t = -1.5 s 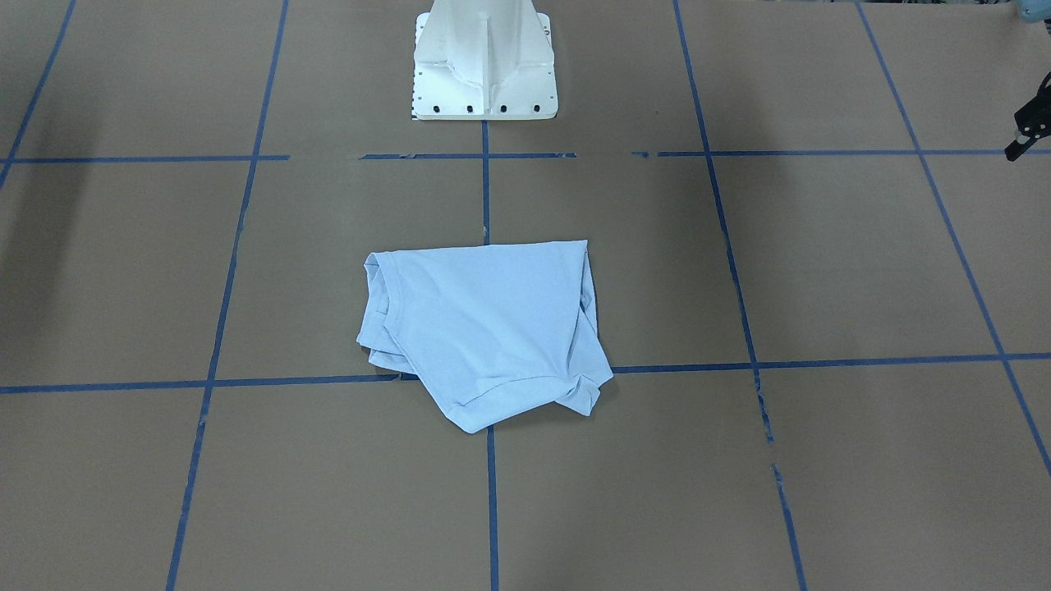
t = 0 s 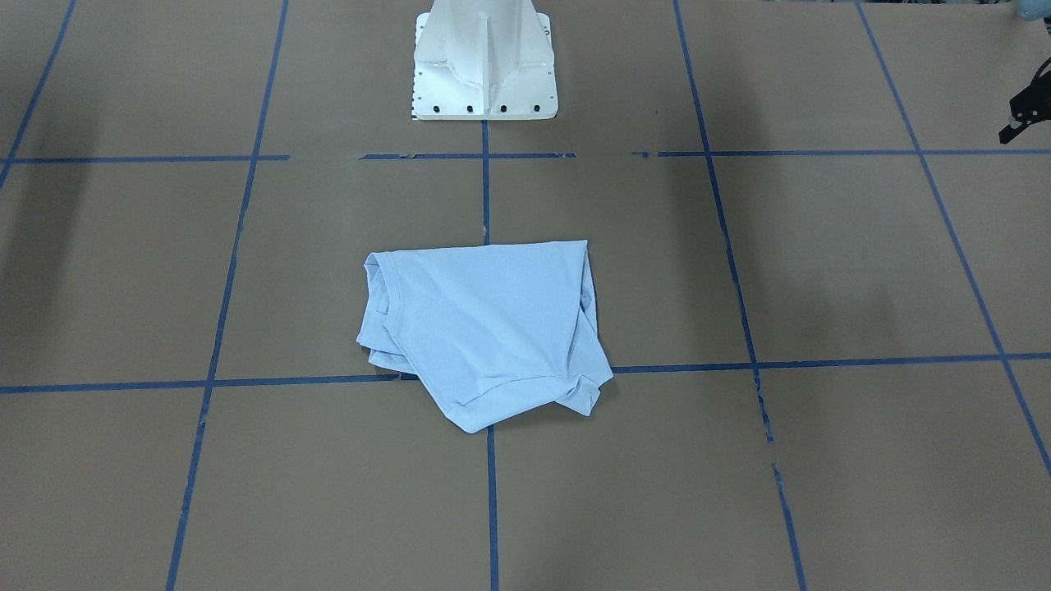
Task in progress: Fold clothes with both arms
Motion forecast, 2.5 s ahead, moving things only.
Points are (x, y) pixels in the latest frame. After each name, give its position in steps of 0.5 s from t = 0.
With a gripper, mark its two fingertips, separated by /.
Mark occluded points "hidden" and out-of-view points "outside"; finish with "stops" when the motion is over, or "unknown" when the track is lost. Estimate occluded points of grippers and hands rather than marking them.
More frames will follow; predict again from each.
robot's left gripper: outside/(1003, 141) outside/(1033, 129) outside outside stops

